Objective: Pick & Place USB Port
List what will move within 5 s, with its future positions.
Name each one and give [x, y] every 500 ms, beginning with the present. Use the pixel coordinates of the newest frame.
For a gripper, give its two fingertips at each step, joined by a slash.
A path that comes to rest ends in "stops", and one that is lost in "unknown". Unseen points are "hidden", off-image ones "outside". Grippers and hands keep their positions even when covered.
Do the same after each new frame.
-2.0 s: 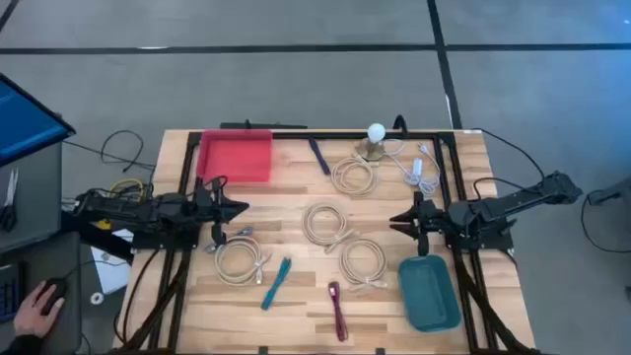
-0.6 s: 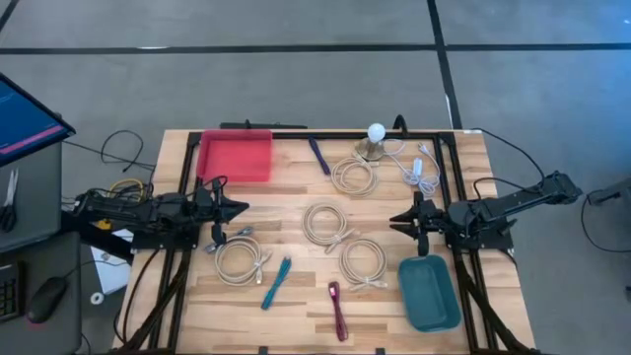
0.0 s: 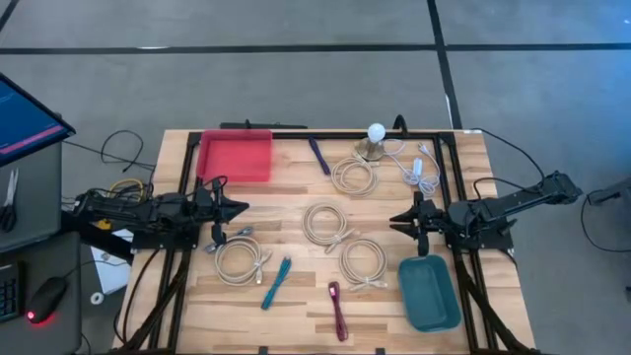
robot's left gripper: [248, 206]/[248, 206] [248, 206]/[248, 206] [248, 205]/[248, 205] [248, 205]/[248, 205] [248, 205]/[248, 205] [242, 197]/[242, 198] [254, 189]/[254, 189] [254, 174]/[254, 174] [221, 159]/[221, 159] [232, 162]/[232, 162] [231, 161]/[231, 161]
robot's right gripper: [389, 224]/[389, 219] [389, 224]/[389, 219] [389, 224]/[389, 219] [389, 224]/[389, 219] [389, 224]/[389, 219] [392, 216]/[391, 211] [397, 199]/[398, 193] [385, 198]/[386, 191] [377, 171]/[380, 166] [367, 157]/[370, 153] [365, 178]/[368, 173]

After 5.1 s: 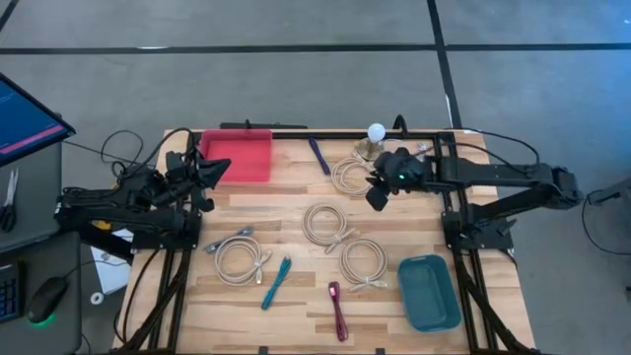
beige coiled cable: [354, 176] [354, 176] [354, 176] [355, 176] [359, 172] [356, 157] [337, 142] [323, 138] [310, 139] [295, 146] [274, 154]
robot's left gripper: [231, 161]/[231, 161] [230, 161]/[230, 161] [230, 160]/[230, 160] [230, 160]/[230, 160] [230, 160]/[230, 160] [230, 160]/[230, 160] [230, 160]/[230, 160] [248, 170]/[248, 170] [253, 164]/[253, 165] [262, 161]/[262, 166] [266, 163]/[265, 168]
robot's right gripper: [365, 178]/[368, 173] [358, 191]/[365, 179] [355, 198]/[359, 188] [356, 198]/[359, 187] [355, 194]/[356, 191] [346, 179]/[346, 179] [330, 159]/[330, 159] [319, 160]/[319, 160] [309, 162]/[309, 161] [295, 165]/[296, 165] [275, 173]/[275, 172]

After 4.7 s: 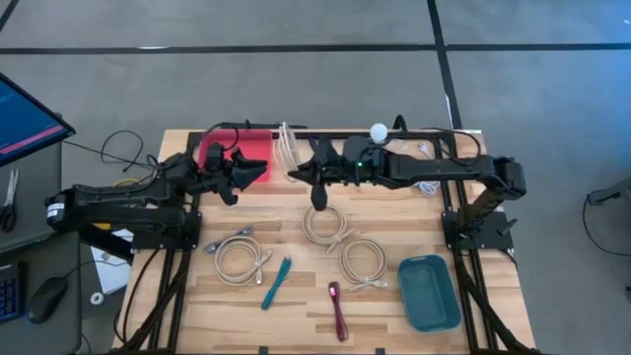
beige coiled cable: [287, 152] [265, 156] [263, 152] [259, 150] [253, 147] [238, 144] [223, 141] [227, 145] [235, 154] [241, 158] [241, 158]
robot's left gripper: [267, 164]/[266, 169] [266, 162]/[265, 167] [265, 164]/[265, 165] [265, 164]/[265, 164] [255, 157]/[255, 158] [243, 151]/[243, 151] [233, 147]/[233, 147] [238, 151]/[238, 151] [246, 160]/[246, 160] [248, 159]/[251, 159] [259, 150]/[260, 152]
robot's right gripper: [288, 171]/[288, 171] [267, 175]/[267, 175] [267, 172]/[267, 172] [267, 173]/[267, 171] [287, 167]/[288, 160] [319, 146]/[321, 139] [340, 142]/[342, 136] [341, 144]/[343, 139] stops

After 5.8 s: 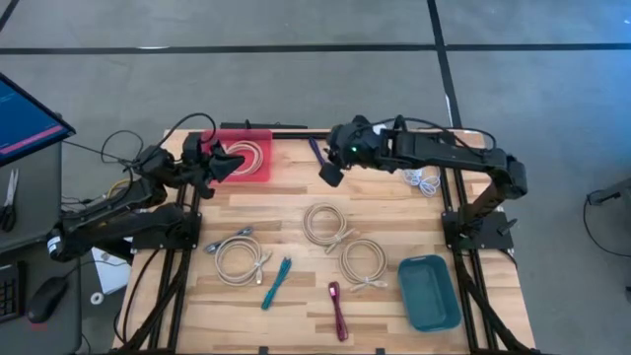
robot's right gripper: [323, 149]/[327, 144] [318, 158]/[328, 150] [315, 156]/[324, 150] [315, 169]/[323, 163] [314, 167]/[322, 162] [317, 177]/[324, 171] [310, 167]/[317, 161] [324, 174]/[329, 167] [334, 170]/[337, 164] [324, 167]/[330, 160] [327, 177]/[333, 170]

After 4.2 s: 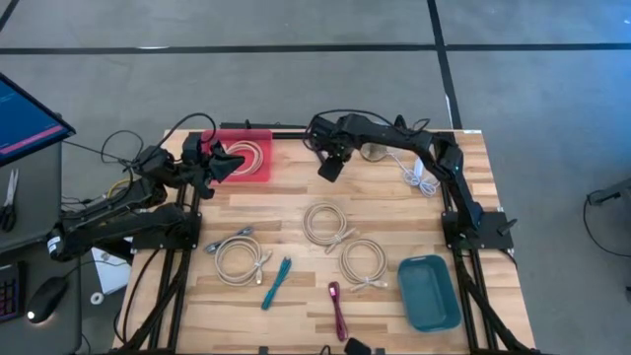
dark blue USB cable: [320, 157] hidden hidden hidden hidden [317, 156] [331, 139] [377, 164] [409, 216] [432, 261] [433, 283]
robot's right gripper: [333, 167]/[336, 161] [323, 168]/[330, 160] [322, 174]/[327, 168] [325, 173]/[331, 167] [325, 173]/[326, 172] [330, 171]/[330, 171] [343, 153]/[343, 153] [392, 181]/[392, 181] [429, 233]/[429, 233] [459, 278]/[459, 278] [451, 305]/[451, 305]

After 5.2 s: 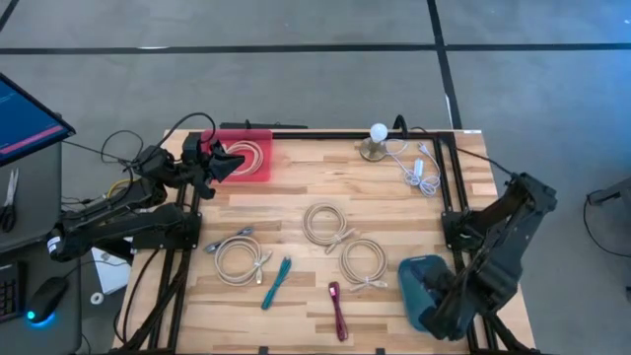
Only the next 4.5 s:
dark blue USB cable: [428, 289] [425, 294] [422, 299] [417, 301] [411, 295] stops
robot's right gripper: [448, 310]/[448, 310] [443, 324]/[443, 324] [436, 334]/[436, 334] [435, 332]/[440, 328] [427, 329]/[432, 322] [403, 289]/[406, 283] [374, 248]/[376, 241] [348, 234]/[349, 228] [340, 241]/[340, 234] [328, 240]/[327, 233]

